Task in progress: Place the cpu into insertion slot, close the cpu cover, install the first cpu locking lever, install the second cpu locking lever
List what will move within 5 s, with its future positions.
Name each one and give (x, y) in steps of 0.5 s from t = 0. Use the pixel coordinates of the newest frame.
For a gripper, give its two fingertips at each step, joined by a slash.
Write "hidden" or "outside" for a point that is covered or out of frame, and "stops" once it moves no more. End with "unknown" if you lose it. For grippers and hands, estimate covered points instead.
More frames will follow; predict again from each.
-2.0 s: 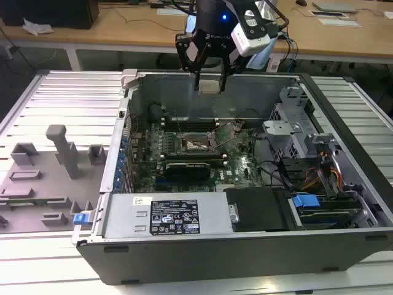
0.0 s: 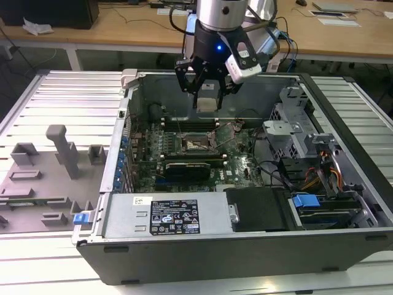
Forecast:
square silver CPU: (207, 105) (206, 110) (206, 115) (206, 116) (206, 117) (206, 118) (207, 119) (207, 120) stops
gripper: (216, 108)/(196, 107) (216, 112)/(196, 112) (215, 117)/(195, 116) (216, 119)/(196, 117) (216, 121)/(197, 116) (217, 122)/(198, 116) (217, 123)/(200, 116) (217, 124)/(201, 116) (217, 126)/(202, 116) (217, 127)/(204, 116) (217, 128)/(206, 117)

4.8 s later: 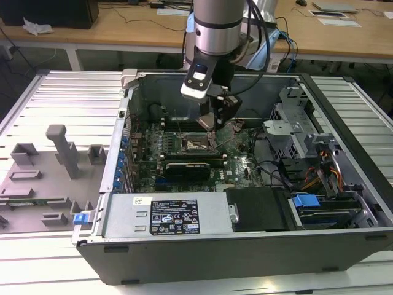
square silver CPU: (208, 122) (209, 123) (209, 123) (209, 124) (210, 126) (210, 127) (208, 130) (204, 132) (201, 133) (199, 134) (198, 136)
gripper: (217, 128)/(205, 117) (216, 129)/(207, 117) (216, 130)/(208, 118) (215, 132)/(209, 119) (214, 134)/(210, 121) (213, 137)/(210, 123) (207, 139)/(205, 126) (205, 142)/(203, 128) (203, 141)/(201, 128) (201, 142)/(199, 129) (199, 144)/(198, 131)

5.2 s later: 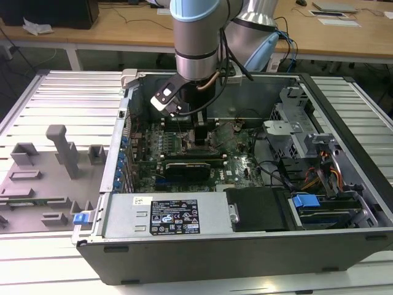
gripper: (199, 144)/(197, 131) (198, 145)/(197, 133) (198, 148)/(196, 136) (198, 148)/(196, 136) (197, 149)/(196, 137) (197, 149)/(196, 137) (197, 150)/(196, 135) (198, 147)/(196, 132) (198, 146)/(196, 133) (197, 144)/(197, 137) (196, 140)/(196, 140)

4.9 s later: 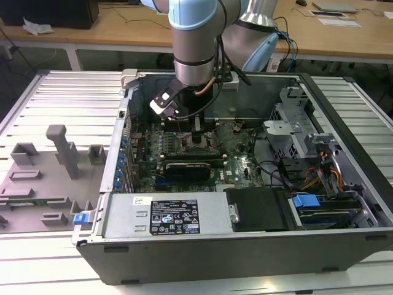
gripper: (197, 140)/(197, 140) (195, 140)/(195, 140) (197, 140)/(197, 140) (197, 138)/(197, 138) (198, 131)/(198, 131) (198, 127)/(198, 127) stops

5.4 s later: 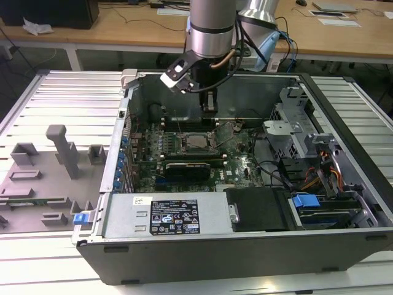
gripper: (208, 124)/(208, 124) (221, 124)/(221, 124) (231, 124)/(231, 124) (237, 124)/(237, 124) (240, 126)/(240, 126) (240, 129)/(240, 129) (239, 131)/(239, 131) (236, 131)/(236, 131) (233, 131)/(233, 131) (232, 131)/(232, 131) (228, 130)/(228, 130)

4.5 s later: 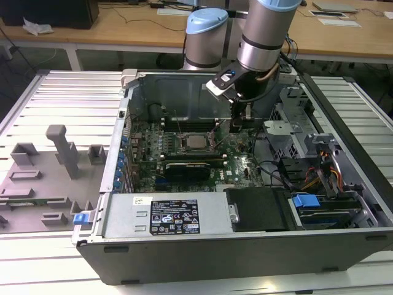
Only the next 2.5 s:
metal CPU socket cover: (219, 133) (216, 132) (213, 131) (211, 131) (203, 137) (198, 141)
gripper: (232, 131)/(232, 131) (228, 130)/(228, 130) (222, 128)/(222, 128) (217, 127)/(217, 127) (214, 128)/(214, 128) (209, 129)/(209, 128)

